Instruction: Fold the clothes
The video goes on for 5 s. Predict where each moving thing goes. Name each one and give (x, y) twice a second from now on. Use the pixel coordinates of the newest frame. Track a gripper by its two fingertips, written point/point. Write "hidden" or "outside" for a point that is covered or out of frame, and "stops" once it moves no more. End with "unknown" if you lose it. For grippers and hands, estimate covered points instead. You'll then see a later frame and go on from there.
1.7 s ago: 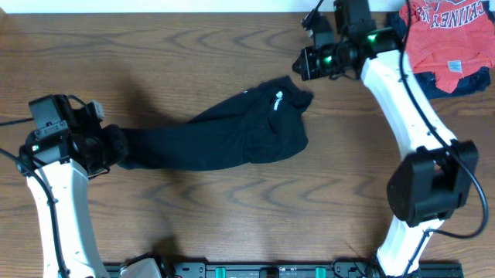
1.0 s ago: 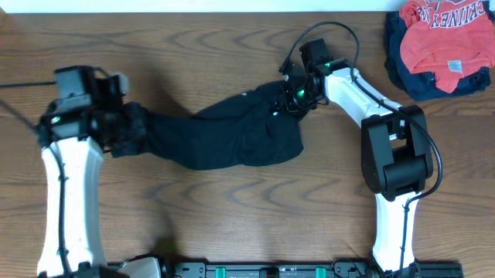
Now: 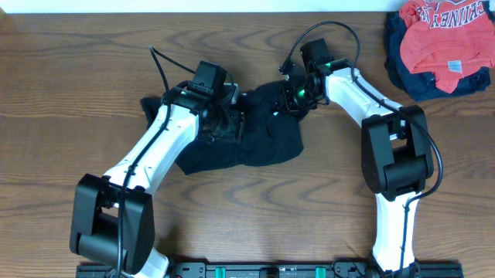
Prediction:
black garment with white logo: (232, 131) (234, 132) (235, 132) (235, 132) (236, 132) (239, 131) (242, 131) (249, 129) stops
robot's left gripper: (218, 131)/(243, 133) (152, 97)/(186, 90) (156, 120)/(183, 117) (158, 126)/(182, 128) (169, 124)/(169, 124) (168, 121)/(168, 121) (186, 118)/(186, 118) (244, 117)/(244, 117) (224, 113)/(256, 120) (180, 102)/(216, 105) (211, 126)/(212, 126)

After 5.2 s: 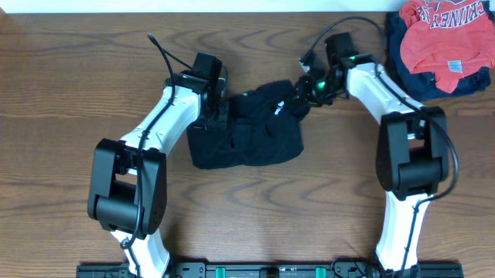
black garment with white logo: (248, 130) (248, 130) (248, 130) (248, 130) (248, 130) (248, 130) (287, 127) (290, 125) (267, 127) (257, 130) (252, 134)
robot's left gripper: (215, 124)/(215, 124) (215, 124)/(216, 124) (215, 124)/(216, 124) (215, 124)/(216, 124) (215, 124)/(216, 124) (211, 128)/(212, 129) (169, 97)/(196, 95) (160, 96)/(187, 94) (149, 96)/(175, 93) (147, 94)/(173, 92) (137, 93)/(163, 89)
robot's right gripper: (289, 100)/(294, 101) (304, 103)/(314, 104) (298, 106)/(307, 106) (286, 103)/(303, 102) (287, 107)/(301, 105) (294, 111)/(294, 111) (335, 100)/(335, 100) (312, 98)/(312, 98) (263, 104)/(263, 104) (224, 128)/(231, 124) (228, 132)/(248, 114)

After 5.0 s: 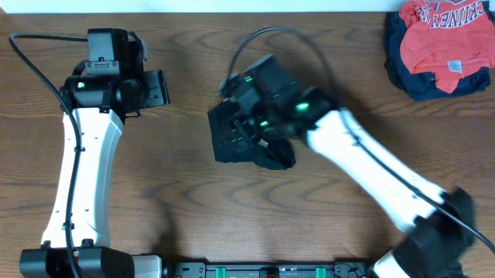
black garment with white logo: (252, 134) (252, 134) (252, 134) (235, 133) (211, 128) (205, 120) (200, 110) stops
robot's left gripper: (137, 93)/(163, 89) (134, 85)/(160, 81) (99, 91)/(125, 82) (94, 95)/(120, 86) (95, 97)/(121, 88) (95, 98)/(121, 89) (95, 98)/(121, 89) (95, 98)/(121, 89) (97, 101)/(123, 92) (101, 104)/(126, 95) (100, 103)/(126, 94)
robot's right gripper: (228, 132)/(248, 114) (252, 135)/(274, 119) (244, 147)/(256, 134) (225, 121)/(225, 121) (199, 104)/(199, 104) (181, 79)/(199, 70) (209, 78)/(240, 61) (206, 83)/(226, 58) (199, 83)/(216, 65) (189, 85)/(203, 69) (201, 76)/(217, 62)

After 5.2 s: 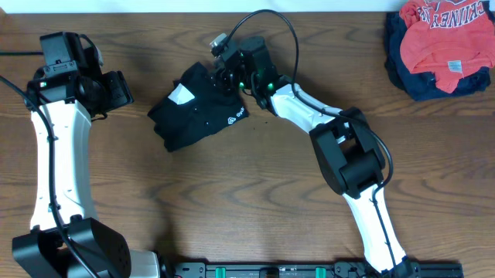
black garment with white logo: (199, 108) (199, 104) (223, 94) (235, 77) (234, 80) (234, 80) (234, 80) (241, 78) (261, 76) (277, 73) (279, 73)
robot's left gripper: (100, 102)/(125, 93) (100, 102)/(125, 93) (100, 102)/(125, 93) (100, 102)/(125, 93) (100, 101)/(125, 92) (129, 90)/(152, 84) (112, 98)/(139, 88) (97, 109)/(123, 96) (101, 107)/(127, 95) stops
robot's right gripper: (203, 74)/(212, 67) (201, 63)/(201, 63) (256, 51)/(256, 51) (248, 30)/(248, 30) (220, 61)/(245, 49) (248, 21)/(281, 10) (221, 58)/(235, 52) (224, 93)/(225, 93) (269, 96)/(276, 93) (262, 88)/(279, 71) (258, 96)/(279, 69)

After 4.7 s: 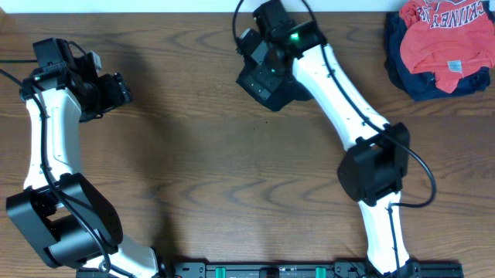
black garment with white logo: (277, 73) (280, 73) (280, 73) (302, 51) (323, 29) (367, 12) (444, 2) (435, 5) (441, 18) (441, 27) (441, 35)
robot's right gripper: (255, 88)/(277, 61) (258, 96)/(278, 70) (255, 96)/(271, 76) (268, 83)/(269, 82) (316, 14)/(317, 13) outside outside outside (474, 22)/(477, 16) (457, 42)/(486, 4) (447, 25)/(483, 10)

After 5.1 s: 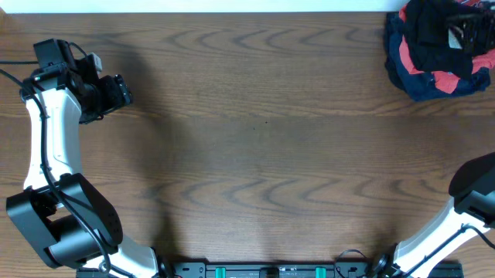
robot's right gripper: (450, 16)/(487, 2) outside (414, 14)/(447, 20) (421, 11)/(455, 17) outside (469, 15)/outside (473, 38)/outside (435, 73)/outside (398, 124)/(443, 132) (386, 145)/(427, 152) (379, 149)/(418, 157)

